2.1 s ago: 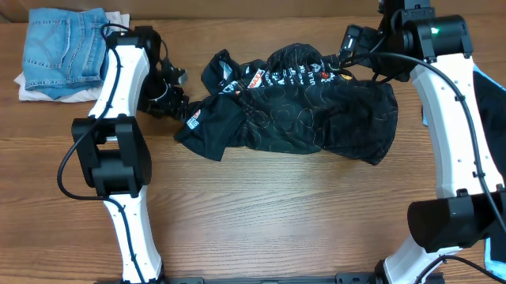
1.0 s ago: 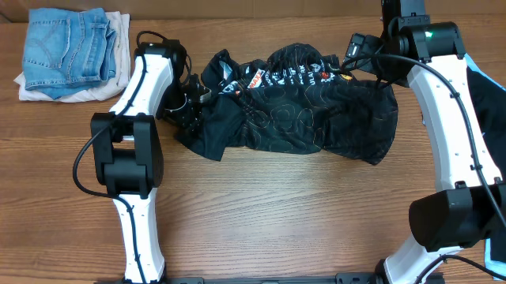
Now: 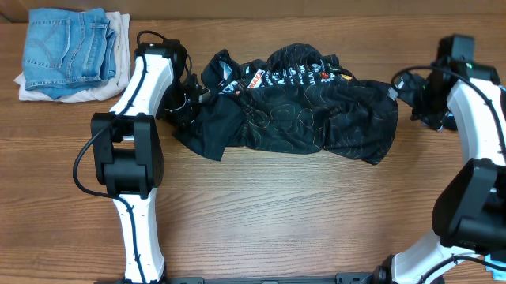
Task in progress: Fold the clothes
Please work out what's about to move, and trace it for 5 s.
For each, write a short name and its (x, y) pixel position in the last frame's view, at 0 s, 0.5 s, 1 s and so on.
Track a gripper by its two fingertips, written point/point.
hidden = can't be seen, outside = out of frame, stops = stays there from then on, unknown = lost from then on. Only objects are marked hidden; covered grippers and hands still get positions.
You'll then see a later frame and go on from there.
black printed T-shirt: (294, 108) (294, 108) (294, 108) (294, 108) (294, 108) (294, 101) (294, 88) (304, 87) (295, 95) (283, 74) (271, 47)
robot's left gripper: (184, 131)/(184, 131) (184, 131)/(184, 131) (186, 130)/(186, 131) (186, 130)/(186, 131) (187, 132)/(187, 132) (195, 102)/(195, 102) (197, 55)/(197, 55) (135, 46)/(135, 46) outside outside outside
robot's right gripper: (389, 98)/(418, 117) (379, 112)/(402, 128) (376, 122)/(397, 135) (381, 128)/(393, 134) (388, 134)/(388, 134) (400, 108)/(400, 108) (431, 69)/(431, 69) (481, 34)/(481, 34) outside outside outside

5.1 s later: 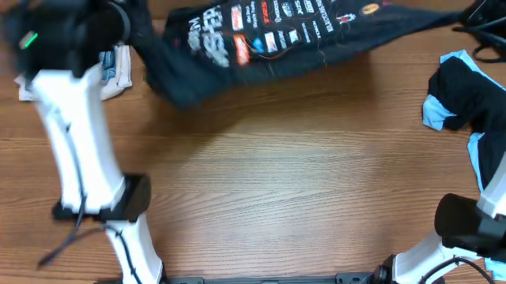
black printed T-shirt: (269, 41) (291, 72) (298, 74) (298, 74) (298, 74) (298, 74) (297, 76) (295, 79) (293, 81) stops
robot's left gripper: (139, 26)/(141, 26) (170, 68)/(185, 65) (202, 102)/(224, 98) (213, 119)/(232, 117) (205, 125)/(224, 125) (210, 125)/(221, 126) (212, 144)/(212, 144) (194, 148)/(194, 148) (188, 157)/(188, 157) stops
robot's right gripper: (462, 19)/(462, 19) (421, 67)/(446, 85) (413, 67)/(448, 91) (408, 73)/(443, 96) (409, 71)/(443, 95) (409, 71)/(443, 95) (409, 72)/(443, 95) (393, 102)/(424, 126) (384, 122)/(410, 148) (397, 122)/(419, 147) (398, 132)/(409, 145)

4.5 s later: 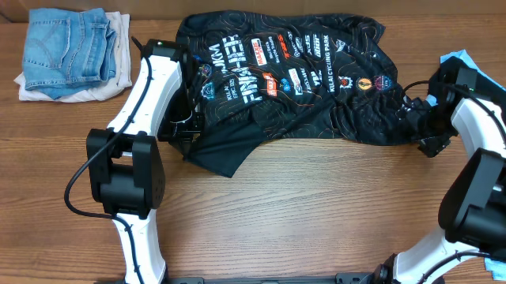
black printed T-shirt: (291, 83) (291, 83) (291, 83) (290, 91) (293, 100) (297, 104) (297, 98) (297, 92) stops
robot's left gripper: (187, 156)/(187, 156) (187, 155)/(187, 155) (190, 156)/(190, 156) (180, 153)/(180, 153) (178, 177)/(178, 177) (174, 174)/(174, 173) (181, 133)/(181, 133) (176, 102)/(176, 102) (179, 92)/(179, 92) (162, 93)/(194, 87) (174, 47)/(208, 40)
robot's right gripper: (397, 122)/(419, 147) (398, 132)/(409, 145) (406, 143)/(406, 144) (425, 147)/(425, 147) (435, 164)/(435, 164) (441, 156)/(443, 158) (432, 125)/(434, 127) (426, 108)/(427, 110) (413, 102)/(415, 105) (399, 87)/(418, 115) (391, 44)/(412, 67)

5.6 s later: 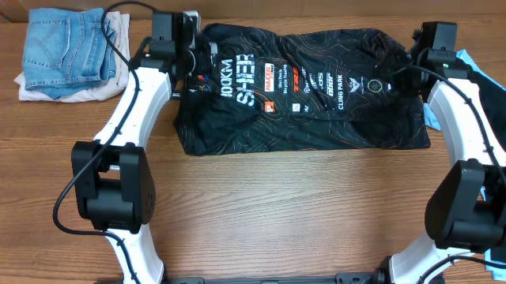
robot's left gripper: (190, 60)/(217, 58) (209, 116)/(209, 116) (212, 136)/(212, 136) (213, 141)/(213, 141) (199, 147)/(199, 147) (187, 148)/(188, 148) (186, 148)/(187, 148) (185, 149)/(185, 149) (184, 149)/(185, 148) (184, 149)/(185, 148) (183, 141)/(186, 140)
robot's right gripper: (375, 66)/(391, 78) (400, 107)/(404, 110) (400, 126)/(401, 127) (402, 130)/(403, 131) (413, 137)/(413, 137) (408, 140)/(408, 140) (415, 145)/(416, 145) (420, 144)/(421, 144) (397, 121)/(397, 121) (393, 131)/(394, 131) (400, 135)/(401, 135)

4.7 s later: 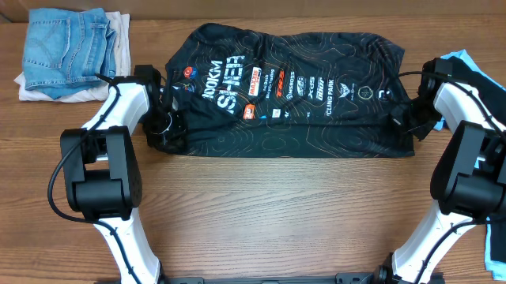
black printed T-shirt: (289, 94) (292, 96) (298, 102) (298, 102) (297, 103) (297, 103) (296, 103) (291, 104) (280, 109) stops
robot's left gripper: (184, 146)/(186, 146) (187, 142)/(189, 142) (178, 166)/(178, 166) (161, 169)/(161, 168) (172, 102)/(179, 100) (180, 101)/(183, 101) (183, 113)/(184, 112) (167, 123)/(168, 123) (156, 142)/(156, 142) (155, 153)/(155, 152) (127, 111)/(147, 99)
robot's right gripper: (396, 132)/(396, 132) (406, 139)/(406, 139) (416, 146)/(416, 146) (417, 146)/(417, 146) (411, 139)/(412, 139) (403, 134)/(404, 135) (403, 136)/(403, 136) (392, 135)/(392, 135) (394, 139)/(394, 140) (396, 143)/(396, 143) (412, 86)/(425, 99)

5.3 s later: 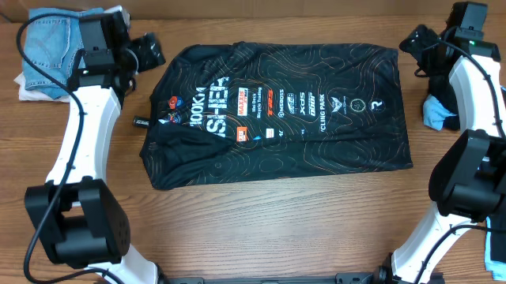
robot's left gripper: (129, 58)/(158, 47) (168, 41)/(197, 38) (168, 45)/(196, 49) (169, 42)/(201, 52) (174, 50)/(203, 61) (178, 49)/(197, 57) (187, 53)/(187, 53) (189, 51)/(189, 51) (172, 38)/(200, 48) (170, 38)/(203, 49) (171, 47)/(203, 58)
robot's right gripper: (404, 45)/(426, 66) (390, 43)/(415, 61) (383, 53)/(409, 70) (382, 57)/(408, 73) (381, 61)/(407, 77) (382, 62)/(406, 77) (383, 64)/(404, 77) (384, 64)/(403, 76) (391, 34)/(410, 45) (382, 44)/(399, 54) (390, 37)/(407, 47)

